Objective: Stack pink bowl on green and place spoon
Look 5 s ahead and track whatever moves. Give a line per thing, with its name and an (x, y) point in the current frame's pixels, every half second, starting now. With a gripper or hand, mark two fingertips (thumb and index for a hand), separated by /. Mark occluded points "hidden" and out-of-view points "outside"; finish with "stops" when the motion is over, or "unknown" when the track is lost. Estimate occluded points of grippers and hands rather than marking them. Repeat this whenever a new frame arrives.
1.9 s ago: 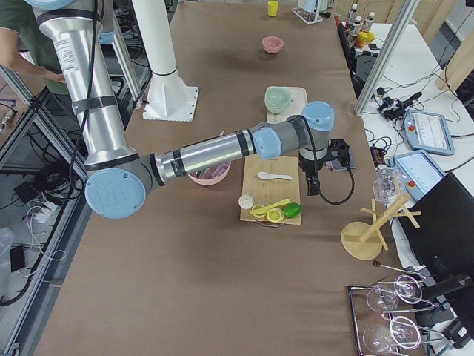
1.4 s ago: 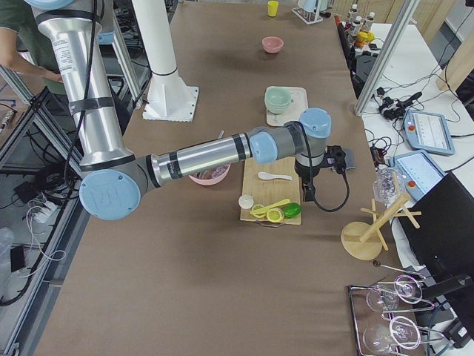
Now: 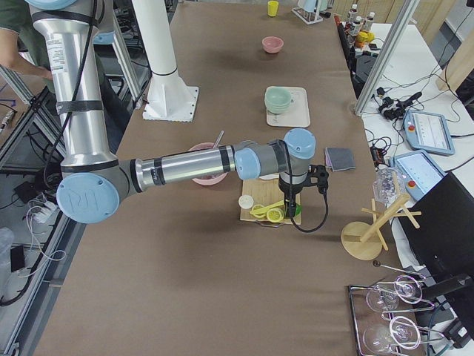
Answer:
small pink bowl: (273, 44) (273, 44) (273, 44) (273, 44) (273, 44) (275, 46) (281, 53) (285, 67) (283, 74) (282, 81) (280, 87)
right gripper: (290, 217)/(290, 211) (290, 200)/(290, 194) (291, 188)/(291, 182) (289, 186)/(289, 180) (288, 184)/(288, 179) (287, 181)/(288, 175) (286, 178)/(287, 172) (283, 182)/(284, 175) stops
left gripper: outside outside (276, 27)/(277, 23) (275, 33)/(276, 29) (274, 38)/(275, 35) (276, 43)/(276, 40) (281, 49)/(281, 46) (284, 62)/(284, 59) (282, 69)/(282, 66) (281, 76)/(281, 73) (281, 80)/(281, 76)
person's hand: (62, 72)/(72, 75) (66, 70)/(74, 74) (68, 69)/(76, 73) stops

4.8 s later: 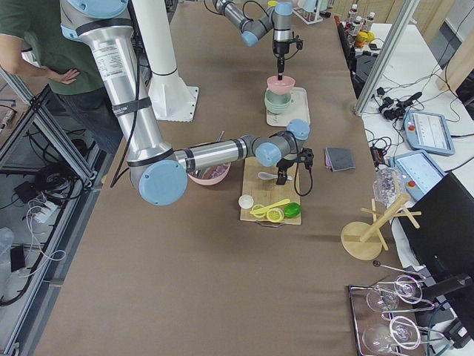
small pink bowl: (281, 85) (280, 90) (278, 94) stops
white spoon: (273, 177) (276, 171) (279, 162) (282, 124) (284, 94) (283, 96) (281, 98) stops
right gripper: (281, 185)/(282, 178) (282, 177)/(283, 172) (284, 166)/(285, 163) (287, 129)/(288, 126) (291, 102)/(291, 99) (297, 122)/(297, 118) (303, 142)/(303, 138) (309, 168)/(309, 163) (311, 200)/(311, 194) (304, 225)/(304, 219) (301, 230)/(301, 223)
left gripper: (280, 80)/(280, 76) (283, 79)/(283, 75) (285, 77)/(285, 72) (281, 57)/(282, 53) (278, 41)/(280, 37) (280, 37)/(281, 33) (282, 33)/(283, 29) (284, 26)/(284, 23) (282, 17)/(282, 14) (277, 8)/(278, 5) outside
person's hand: (72, 70)/(80, 73) (71, 70)/(79, 73) (70, 70)/(78, 73) (70, 69)/(78, 72) (70, 69)/(78, 72) (69, 69)/(77, 72) (69, 69)/(77, 72) (69, 69)/(77, 72) (67, 70)/(75, 74) (62, 73)/(72, 77) (61, 73)/(71, 77)

